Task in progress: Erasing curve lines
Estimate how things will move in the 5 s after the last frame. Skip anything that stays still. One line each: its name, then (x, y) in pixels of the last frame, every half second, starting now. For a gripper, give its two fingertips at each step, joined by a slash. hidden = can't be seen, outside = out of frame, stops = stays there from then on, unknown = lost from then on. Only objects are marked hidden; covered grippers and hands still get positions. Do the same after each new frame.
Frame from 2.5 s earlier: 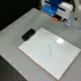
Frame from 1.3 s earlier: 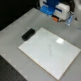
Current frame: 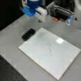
gripper: (31, 16)/(39, 22) (25, 16)/(33, 21) (21, 17)/(30, 21) (20, 19)/(29, 23) (20, 23)/(27, 27) (20, 25)/(28, 29) (21, 27)/(29, 31) (22, 29)/(30, 32) (23, 30)/(30, 33) (23, 31)/(31, 35) (24, 31)/(31, 35)

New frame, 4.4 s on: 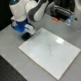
black whiteboard eraser: (28, 35) (28, 35) (28, 35) (28, 35) (28, 35) (28, 34) (28, 34) (29, 34) (33, 31) (36, 29) (44, 27)
gripper: (23, 31)/(30, 35) (24, 31)/(31, 35) (25, 32)/(31, 35) (25, 32)/(32, 36) (26, 32)/(32, 36) (27, 33)/(31, 36) (27, 34)/(31, 36) (26, 32)/(30, 35) (28, 29)/(31, 32) (35, 26)/(38, 29) (45, 25)/(48, 29)

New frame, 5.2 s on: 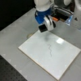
black whiteboard eraser: (47, 27) (47, 27) (47, 31) (48, 34) (48, 37) (48, 37) (49, 38) (49, 39) (49, 40) (48, 42) (48, 43)
gripper: (46, 25)/(48, 28) (46, 24)/(47, 28) (46, 28)/(48, 32) (47, 32)/(49, 36) (47, 34)/(49, 39) (47, 35)/(49, 39) (48, 36)/(49, 40) (48, 36)/(50, 40) (48, 37)/(50, 41) (48, 39)/(49, 43) (47, 41)/(49, 45)

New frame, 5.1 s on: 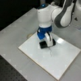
black whiteboard eraser: (47, 44) (47, 45) (49, 46) (50, 47) (50, 49) (51, 51) (51, 53) (52, 55) (53, 57) (54, 60) (54, 60)
gripper: (47, 42)/(48, 45) (46, 42)/(48, 46) (48, 44)/(50, 48) (49, 45)/(51, 49) (49, 47)/(51, 50) (50, 48)/(52, 52) (50, 51)/(53, 54) (51, 53)/(53, 57) (52, 54)/(54, 59) (53, 57)/(55, 62) (53, 59)/(55, 63)

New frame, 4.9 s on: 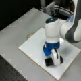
black whiteboard eraser: (54, 61) (52, 54) (50, 45) (47, 40) (44, 38) (41, 35) (38, 33) (36, 30) (34, 31) (30, 31) (29, 31)
gripper: (53, 59)/(55, 63) (51, 49)/(53, 53) (50, 44)/(52, 49) (44, 36)/(47, 40) (43, 34)/(46, 38) (40, 33)/(45, 36) (36, 30)/(41, 33) (34, 28)/(39, 31) (32, 29)/(37, 31) (28, 29)/(32, 31) (26, 29)/(31, 31)

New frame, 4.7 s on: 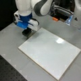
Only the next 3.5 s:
black whiteboard eraser: (29, 31) (29, 32) (29, 33) (29, 34) (29, 35) stops
gripper: (27, 29)/(31, 31) (26, 29)/(31, 32) (26, 31)/(31, 33) (27, 33)/(31, 35) (27, 34)/(31, 36) (26, 33)/(33, 36) (26, 29)/(32, 32) (29, 25)/(35, 29)

